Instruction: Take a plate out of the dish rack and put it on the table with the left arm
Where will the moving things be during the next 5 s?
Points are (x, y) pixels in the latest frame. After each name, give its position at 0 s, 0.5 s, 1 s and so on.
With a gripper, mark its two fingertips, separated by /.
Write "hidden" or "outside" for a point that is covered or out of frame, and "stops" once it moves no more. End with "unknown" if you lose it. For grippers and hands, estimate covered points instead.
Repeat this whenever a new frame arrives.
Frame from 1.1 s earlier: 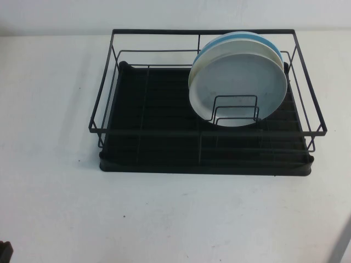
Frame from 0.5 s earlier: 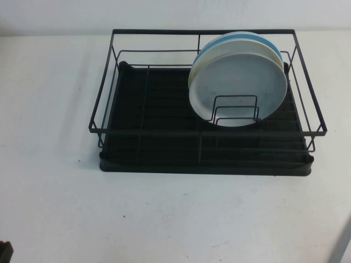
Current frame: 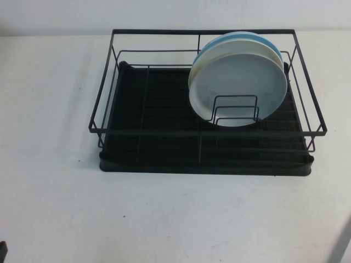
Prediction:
robot's left gripper: (1, 251)/(1, 251) outside outside (17, 156)/(17, 156) (133, 80)/(135, 82) (198, 55)/(207, 77) (218, 56)/(226, 77) (223, 59)/(231, 80) (223, 43)/(231, 66) (223, 43)/(231, 65) (225, 53)/(234, 72)

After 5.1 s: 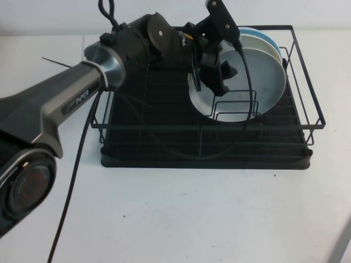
grey plate: (237, 85) (243, 50) (231, 92) (206, 204) (203, 207) (200, 209) stops
black wire dish rack: (207, 99) (214, 95) stops
white plate: (235, 72) (236, 65) stops
blue plate: (236, 65) (235, 58) stops
robot's left gripper: (226, 59)/(233, 73) (231, 11)/(234, 16) (205, 60)/(210, 63) (184, 181)/(188, 184) (160, 159)/(178, 177) (104, 134)/(107, 136) (66, 192)/(66, 192) outside (5, 237)/(5, 237) (8, 252)/(8, 252) (8, 252)/(8, 252)

